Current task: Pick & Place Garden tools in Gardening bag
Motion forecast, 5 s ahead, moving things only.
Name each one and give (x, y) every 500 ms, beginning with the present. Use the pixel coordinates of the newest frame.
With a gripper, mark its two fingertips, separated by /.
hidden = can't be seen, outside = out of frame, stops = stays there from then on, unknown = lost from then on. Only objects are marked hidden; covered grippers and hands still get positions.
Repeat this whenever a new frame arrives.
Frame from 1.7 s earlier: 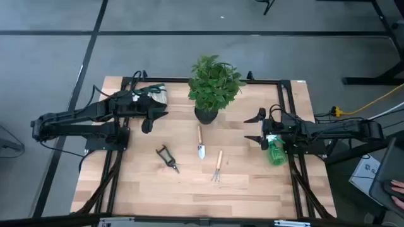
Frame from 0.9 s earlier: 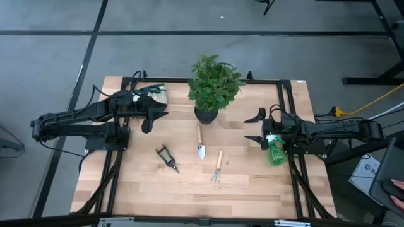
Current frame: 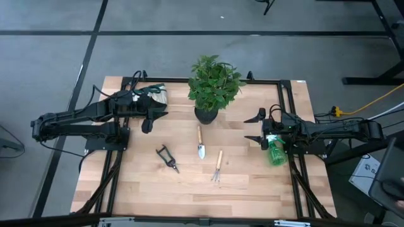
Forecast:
robot's left gripper: (167, 106)/(168, 113) (167, 106)/(168, 113) (167, 106)/(168, 113) (167, 106)/(168, 113) (167, 106)/(168, 113) (167, 106)/(168, 113) (167, 106)/(168, 113) (167, 106)/(168, 113) (167, 106)/(168, 113) (166, 101)/(168, 107) (150, 82)/(156, 86)

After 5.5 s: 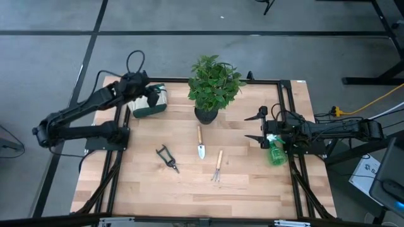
cream and green gardening bag: (147, 101) (147, 101) (147, 101) (147, 101) (147, 104) (148, 111) (150, 112) (157, 99) (167, 98) (170, 105) (176, 116)
robot's left gripper: (151, 82)/(156, 86) (150, 85)/(154, 89) (142, 89)/(146, 92) (142, 87)/(147, 91) (144, 95)/(147, 98) (143, 106)/(144, 107) (145, 108)/(145, 108) (155, 87)/(155, 87) (165, 96)/(165, 96) (168, 100)/(168, 100) (173, 113)/(173, 113)

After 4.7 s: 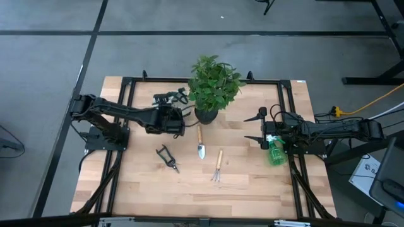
cream and green gardening bag: (171, 108) (179, 122) (186, 129) (186, 131) (187, 132) (185, 137) (182, 143) (181, 147) (183, 147) stops
robot's left gripper: (170, 104)/(170, 104) (177, 120)/(177, 120) (181, 126)/(181, 126) (181, 126)/(181, 126) (182, 131)/(182, 131) (188, 133)/(188, 133) (187, 148)/(187, 148) (189, 151)/(189, 151) (190, 149)/(190, 154) (183, 145)/(183, 152) (165, 148)/(166, 154)
robot's right gripper: (244, 136)/(244, 121) (246, 140)/(244, 125) (235, 158)/(228, 143) (207, 164)/(201, 150) (195, 156)/(192, 141) (194, 156)/(192, 141) (194, 153)/(192, 139) (194, 154)/(193, 140) (196, 152)/(195, 139) (211, 155)/(208, 141) (231, 148)/(229, 133)

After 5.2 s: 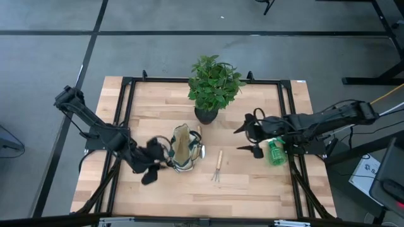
cream and green gardening bag: (185, 148) (186, 143) (187, 134) (185, 131) stops
robot's left gripper: (168, 163)/(168, 168) (181, 175)/(179, 181) (184, 156)/(184, 161) (177, 149)/(178, 154) (177, 156)/(177, 161) (172, 164)/(173, 169) (172, 162)/(173, 168) (172, 162)/(173, 168) (172, 162)/(172, 167) (174, 158)/(175, 163) (173, 161)/(173, 166)
robot's right gripper: (238, 148)/(235, 133) (241, 148)/(238, 133) (241, 148)/(238, 133) (243, 148)/(240, 133) (243, 148)/(239, 133) (240, 147)/(237, 132) (241, 146)/(238, 131) (247, 148)/(243, 132) (256, 149)/(251, 134) (255, 153)/(250, 138) (251, 149)/(248, 134)

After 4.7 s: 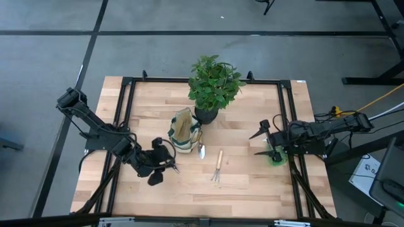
dark green pruning shears: (167, 158) (167, 158) (167, 158) (167, 158) (167, 158) (167, 158) (167, 158) (167, 158) (167, 158) (165, 161) (164, 167)
robot's left gripper: (174, 160)/(174, 166) (173, 160)/(173, 166) (172, 160)/(172, 166) (170, 166)/(169, 171) (162, 160)/(161, 166) (160, 155)/(159, 160) (160, 155)/(159, 160) (164, 155)/(162, 160) (162, 158)/(162, 161) (161, 162)/(161, 163) (162, 169)/(162, 170)
robot's right gripper: (254, 154)/(249, 139) (250, 147)/(248, 132) (249, 140)/(248, 126) (248, 137)/(248, 123) stops

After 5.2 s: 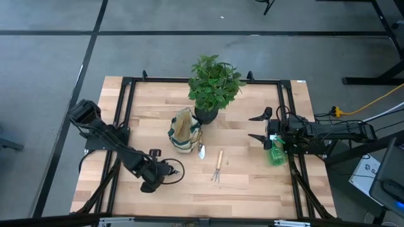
dark green pruning shears: (164, 169) (170, 164) (179, 160) (185, 169) (181, 160) (174, 150) (174, 144) (181, 138) (187, 139) stops
robot's left gripper: (160, 172)/(160, 173) (167, 166)/(167, 168) (177, 162)/(177, 163) (183, 171)/(182, 172) (180, 164)/(179, 165) (174, 152)/(174, 154) (175, 146)/(175, 147) (183, 139)/(183, 140) (190, 145)/(190, 146) (196, 146)/(196, 148) (187, 139)/(187, 141)

